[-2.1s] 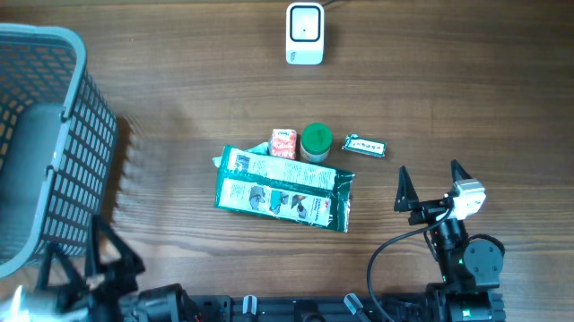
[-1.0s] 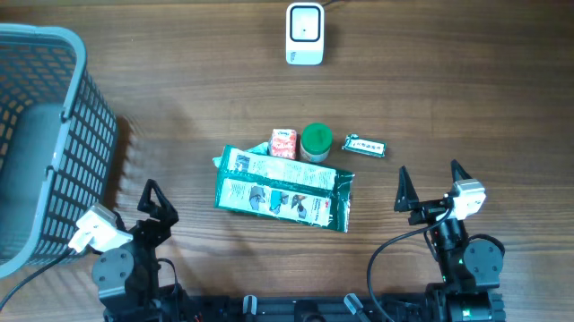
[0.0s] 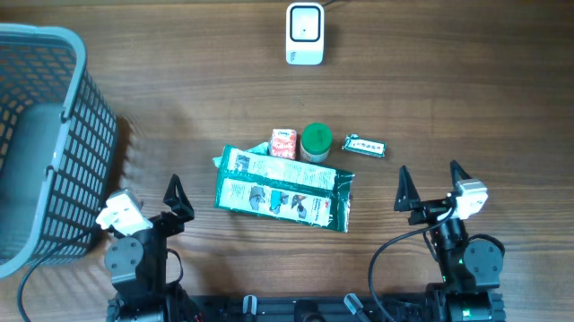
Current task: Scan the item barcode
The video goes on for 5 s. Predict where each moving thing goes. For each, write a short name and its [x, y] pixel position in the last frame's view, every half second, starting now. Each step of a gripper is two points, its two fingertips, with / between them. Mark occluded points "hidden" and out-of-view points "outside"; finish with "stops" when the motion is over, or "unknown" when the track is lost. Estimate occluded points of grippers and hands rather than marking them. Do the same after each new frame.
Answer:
white jar with green lid: [316, 142] [316, 142] [316, 142] [316, 142] [316, 142] [316, 139] [316, 131] [315, 127] [314, 129] [317, 136] [327, 148]
robot's right gripper: [403, 167]/[450, 161] [394, 158]/[437, 145] [349, 89]/[373, 99] [320, 119]/[359, 124] [293, 124]/[333, 139] [301, 137]/[329, 151] [298, 133]/[335, 120] [283, 103]/[324, 122] [302, 103]/[321, 140] [300, 126]/[318, 146] [322, 156]/[352, 152]

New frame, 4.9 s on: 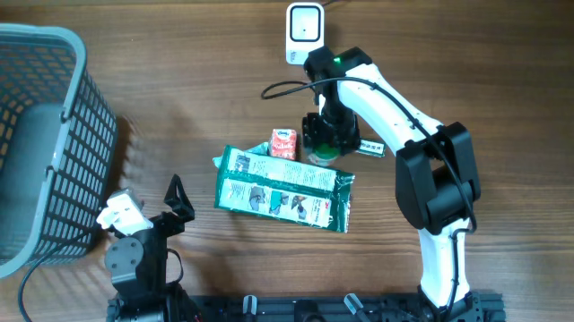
white jar with green lid: [325, 148] [332, 148] [337, 148] [334, 145] [321, 116] hidden hidden hidden hidden [515, 99] [553, 142]
robot's right gripper: [311, 153]/[341, 153] [311, 131]/[355, 127] [321, 129]/[350, 157] [322, 140]/[342, 157] [307, 121]/[334, 129] [297, 39]/[326, 42] [287, 6]/[314, 8] [288, 20]/[314, 21] [385, 49]/[414, 60] [508, 88]/[536, 105] [537, 123]/[563, 157]

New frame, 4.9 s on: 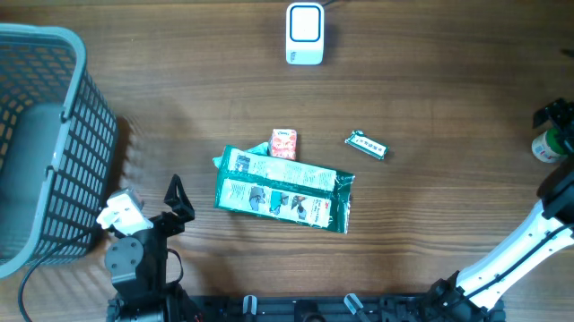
small green and white gum pack: [367, 145] [367, 145] [367, 145] [367, 145] [367, 145] [367, 146] [367, 148] [366, 148] [362, 102] hidden hidden
robot's right gripper: [537, 125]/[565, 159] [561, 68]/outside [505, 64]/[537, 103] [357, 84]/[408, 93] [346, 126]/[389, 118] [344, 137]/[376, 116] [350, 155]/[370, 142] [349, 142]/[363, 134] [347, 113]/[359, 107] [312, 15]/[325, 2] [294, 2]/outside

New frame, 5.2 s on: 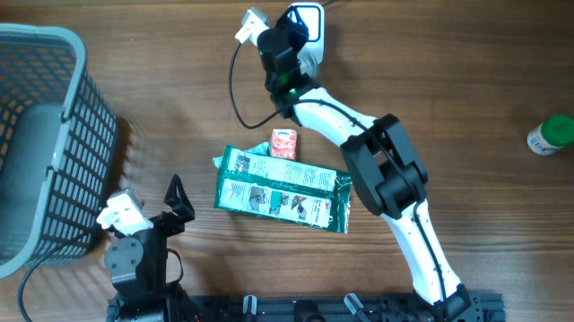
small green and white gum pack: [308, 64] [302, 85] [302, 85] [302, 85] [296, 81] [285, 55] [300, 32] [309, 23] [435, 39] [558, 103] [572, 157]
robot's right gripper: [285, 19]/[292, 8] [263, 42]/[275, 23] [299, 85]/[328, 43] [289, 102]/[315, 80] [303, 97]/[307, 94] [289, 55]/[297, 54] [291, 34]/[294, 36] [321, 13]/[323, 15] [449, 43]/[450, 46] outside outside/[568, 27]

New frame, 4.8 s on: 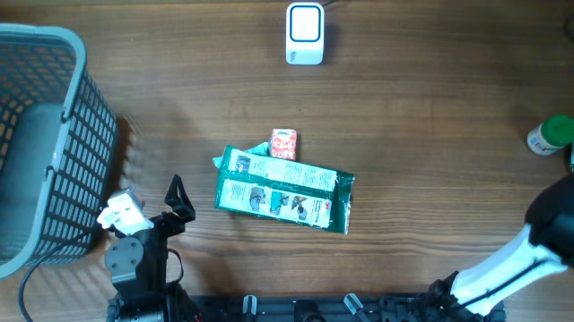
large green and white pouch: [284, 189] [284, 189] [278, 204] [274, 209] [293, 153] [330, 82] [358, 26] [344, 28] [395, 32] [462, 36] hidden
robot's right gripper: outside [312, 81]/[351, 90] [285, 171]/[307, 149] [287, 208]/[287, 207] [312, 145]/[312, 145] [366, 42]/[366, 42] [356, 28]/[357, 27] [347, 38]/[347, 37] [338, 54]/[338, 54] [473, 30]/[474, 29] outside

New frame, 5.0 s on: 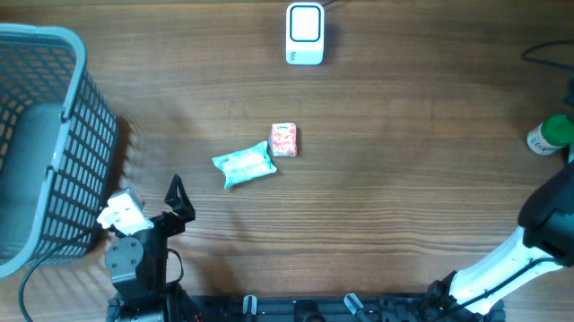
small red tissue pack: [284, 140] [284, 140] [284, 140] hidden [287, 137] [290, 137] [289, 140] [307, 151] [322, 162] [328, 169] [331, 174]
robot's right gripper: outside [511, 35]/[564, 51] [278, 136]/[307, 138] [276, 155]/[276, 155] [306, 153]/[312, 152] [276, 108]/[277, 108] [281, 127]/[282, 127] [319, 165]/[319, 165] [296, 133]/[296, 133] [310, 176]/[310, 176] [332, 172]/[332, 172]

